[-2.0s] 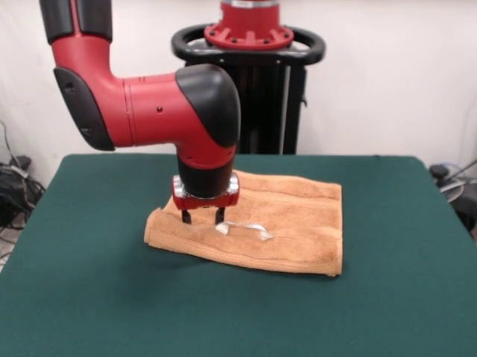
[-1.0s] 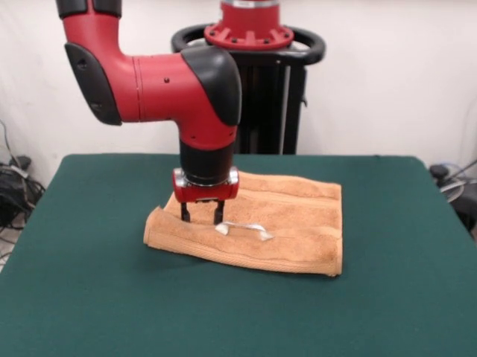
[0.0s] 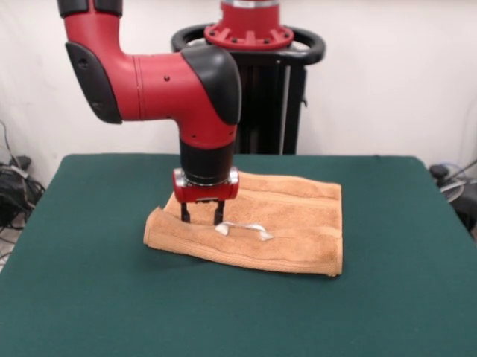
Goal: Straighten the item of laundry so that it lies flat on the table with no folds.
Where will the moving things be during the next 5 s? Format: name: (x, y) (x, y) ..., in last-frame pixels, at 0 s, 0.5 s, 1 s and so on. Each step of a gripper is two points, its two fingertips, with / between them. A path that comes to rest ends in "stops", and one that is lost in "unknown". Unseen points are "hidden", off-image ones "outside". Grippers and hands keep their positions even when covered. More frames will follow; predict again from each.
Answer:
orange towel: (248, 222) (248, 222) (248, 222) (248, 222) (248, 222) (248, 222) (250, 225) (256, 236) (260, 254) (263, 265) (263, 267)
robot gripper: (186, 224)/(218, 225) (186, 223)/(218, 225) (185, 222)/(217, 225) (185, 222)/(217, 225) (185, 222)/(217, 225) (185, 223)/(218, 225) (186, 227)/(219, 229) (191, 246)/(226, 247) (200, 274)/(237, 271) (205, 291)/(244, 286) (207, 295)/(246, 289)

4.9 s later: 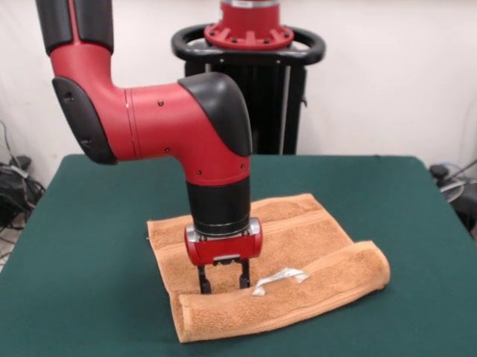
orange towel: (263, 266) (264, 269) (265, 270) (267, 271) (269, 272) (272, 274) (276, 278) (285, 287) stops
robot gripper: (206, 295)/(245, 289) (210, 301)/(248, 293) (210, 302)/(249, 294) (216, 303)/(255, 294) (224, 304)/(263, 294) (239, 306)/(278, 294) (264, 308)/(303, 296) (317, 311)/(357, 303) (382, 309)/(422, 300) (336, 295)/(376, 289) (242, 274)/(286, 274)

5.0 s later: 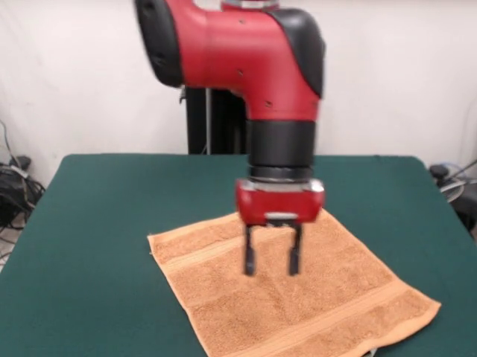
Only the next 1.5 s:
robot gripper: (250, 275)/(294, 275) (169, 261)/(213, 265) (141, 252)/(184, 255) (145, 249)/(186, 252)

